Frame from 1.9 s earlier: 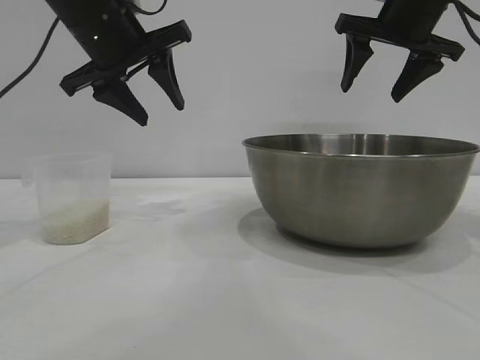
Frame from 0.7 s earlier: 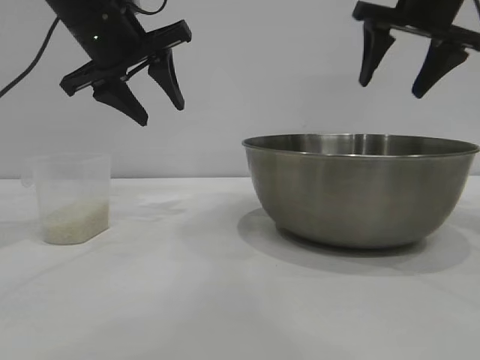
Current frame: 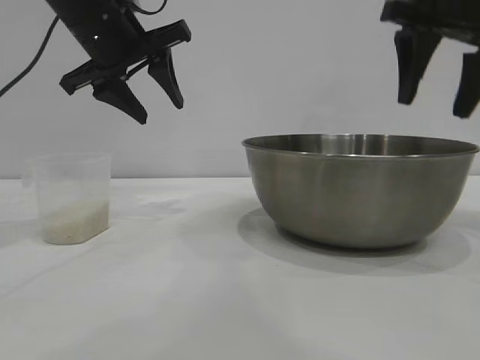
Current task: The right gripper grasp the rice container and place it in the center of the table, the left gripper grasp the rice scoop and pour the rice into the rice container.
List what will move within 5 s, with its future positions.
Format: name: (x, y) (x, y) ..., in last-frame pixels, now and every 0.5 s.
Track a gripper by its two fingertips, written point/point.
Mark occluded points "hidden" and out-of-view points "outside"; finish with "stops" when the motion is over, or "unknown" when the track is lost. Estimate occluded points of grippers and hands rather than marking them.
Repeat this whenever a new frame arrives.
stainless steel bowl: (361, 191) (361, 191) (343, 192) (296, 189) (260, 189) (247, 194) stops
right gripper: (404, 103)/(461, 116) (419, 160)/(463, 170) (424, 180)/(446, 185) (389, 179)/(400, 181) (354, 186)/(364, 189) (318, 185)/(361, 201) (325, 148)/(390, 164) (379, 101)/(446, 103) outside outside outside

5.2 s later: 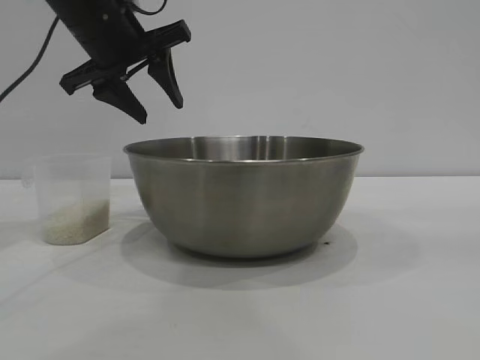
left gripper: (143, 122)/(181, 106) (143, 120)/(179, 104) (142, 119)/(179, 104) (137, 105)/(174, 92) (119, 47)/(155, 42) outside outside outside outside outside outside

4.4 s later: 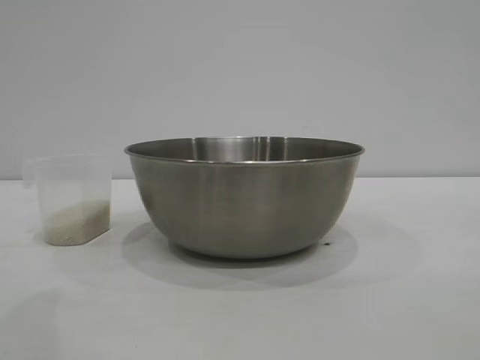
clear plastic rice scoop: (71, 198) (71, 198) (71, 198) (71, 198) (71, 198) (72, 198) (75, 192) (80, 151) (86, 111) (126, 44) (180, 6)
white rice: (77, 223) (77, 223) (77, 223) (77, 223) (77, 223) (77, 223) (80, 216) (84, 177) (87, 138) (127, 69) (173, 18)
left gripper: outside outside outside outside (18, 164)/(10, 141) (34, 173)/(12, 152) (50, 170)/(33, 157) (59, 128)/(44, 119) (67, 87)/(56, 80) (97, 29)/(95, 18) outside

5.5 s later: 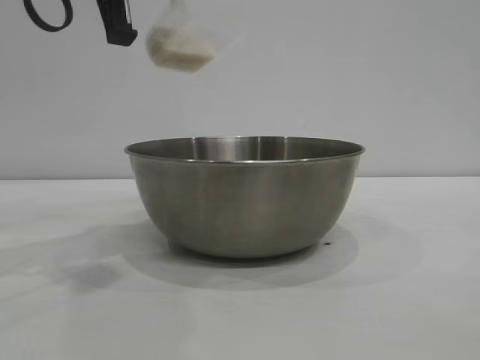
clear plastic rice scoop: (193, 36) (192, 45) (195, 55) (198, 62) (197, 62) (197, 60) (210, 42) (187, 22) (144, 16) (74, 79) (64, 158)
white rice: (179, 50) (183, 63) (208, 103) hidden hidden hidden hidden hidden hidden hidden hidden
left gripper: (187, 0)/(186, 0) (201, 0)/(200, 0) (213, 12)/(220, 4) (217, 16)/(227, 6) (217, 14)/(229, 5) (218, 11)/(230, 2) (223, 2)/(229, 0) outside (113, 0)/(102, 0) (69, 44)/(59, 37) (63, 125)/(54, 118)

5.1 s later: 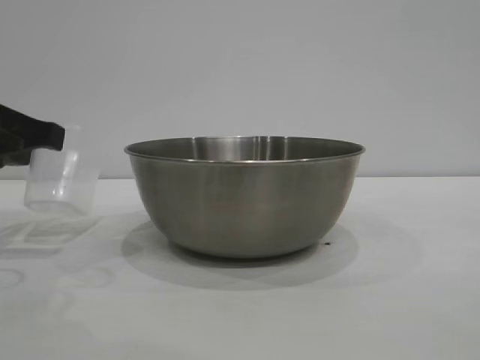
clear plastic rice scoop: (64, 170) (62, 195) (70, 197) stops
left gripper: (63, 139)/(54, 131) (62, 161)/(53, 154) (47, 173)/(13, 155) (24, 159)/(8, 181) (19, 119)/(3, 135) (3, 27)/(0, 40) outside outside outside outside outside

